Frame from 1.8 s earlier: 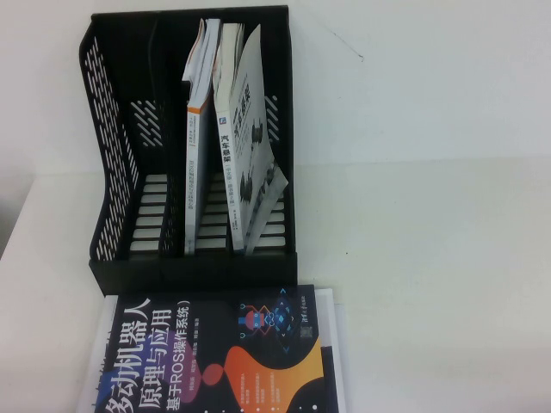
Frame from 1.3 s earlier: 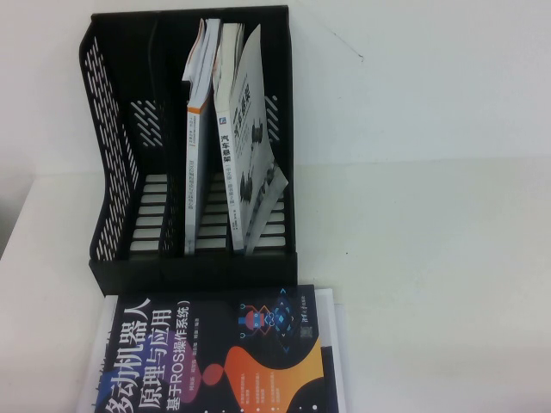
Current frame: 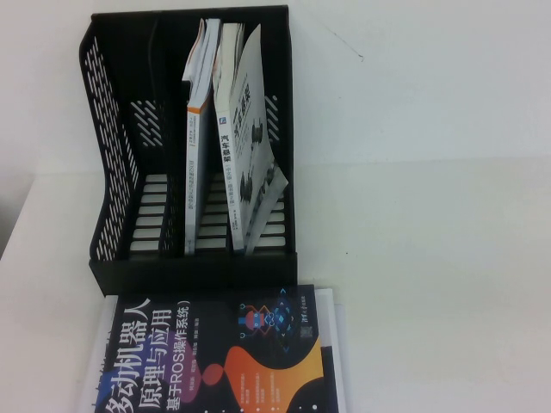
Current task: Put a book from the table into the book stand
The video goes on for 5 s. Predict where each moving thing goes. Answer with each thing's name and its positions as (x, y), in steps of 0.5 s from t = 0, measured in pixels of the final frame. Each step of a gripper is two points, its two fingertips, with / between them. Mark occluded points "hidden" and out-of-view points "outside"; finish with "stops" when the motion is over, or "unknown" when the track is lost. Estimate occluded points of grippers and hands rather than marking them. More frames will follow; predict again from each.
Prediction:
dark book with orange cover art: (213, 354) (213, 354) (213, 354) (213, 354) (212, 354) (210, 354) (181, 352) (161, 349) (143, 351) stops
robot's left gripper: outside outside (38, 243)/(38, 243) (72, 290)/(72, 290) (77, 298)/(77, 298) (77, 298)/(77, 298) (48, 295)/(48, 295) (12, 282)/(12, 282) outside (20, 276)/(20, 276) (28, 300)/(37, 288)
robot's right gripper: outside outside (409, 296)/(410, 296) (343, 357)/(343, 357) (334, 373)/(334, 373) (327, 373)/(327, 372) (294, 371)/(295, 371) (273, 362)/(273, 362) (252, 367)/(252, 367) (257, 363)/(257, 363) (251, 336)/(251, 336)

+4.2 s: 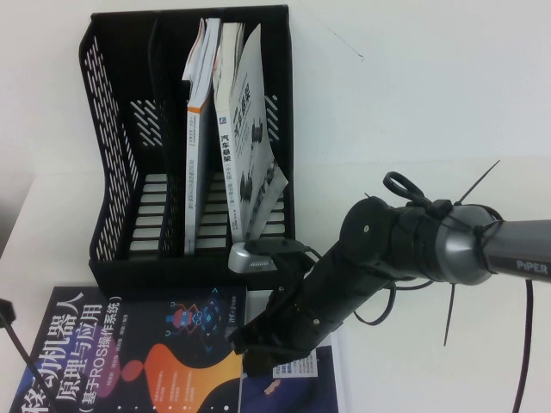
dark book with orange cover art: (139, 351) (139, 351) (139, 351) (139, 351) (139, 351) (139, 351) (139, 351) (139, 351) (146, 350) (145, 345) (87, 302)
robot's left gripper: (5, 284)/(5, 284) (22, 281)/(26, 276) (16, 298)/(24, 285) (10, 301)/(23, 272) (34, 320)/(48, 295) (39, 324)/(52, 297) (55, 333)/(64, 309) (57, 333)/(66, 309) (82, 328)/(87, 317) (73, 317)/(77, 309) (13, 226)/(18, 219)
robot's right gripper: (250, 367)/(250, 367) (265, 337)/(265, 337) (244, 341)/(244, 340) (228, 345)/(228, 345) (226, 344)/(227, 344) (231, 333)/(231, 333) (240, 320)/(241, 320) (240, 321)/(241, 321) (240, 321)/(240, 320) (243, 319)/(244, 319) (294, 259)/(295, 259)

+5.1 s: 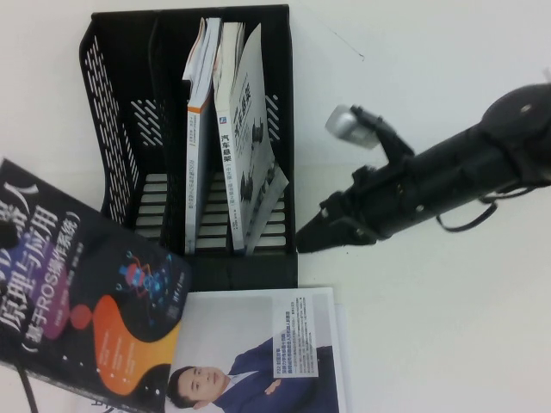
dark book with orange cover art: (75, 292) (36, 149) (61, 128) (85, 108) (101, 125) (125, 147) (133, 152) stops
robot's left gripper: (0, 209)/(7, 203) outside outside outside (81, 22)/(90, 18) (107, 42)/(133, 33) outside outside outside outside outside
robot's right gripper: (298, 245)/(299, 245) (325, 204)/(326, 204) (389, 151)/(389, 151) outside outside outside outside outside outside outside outside

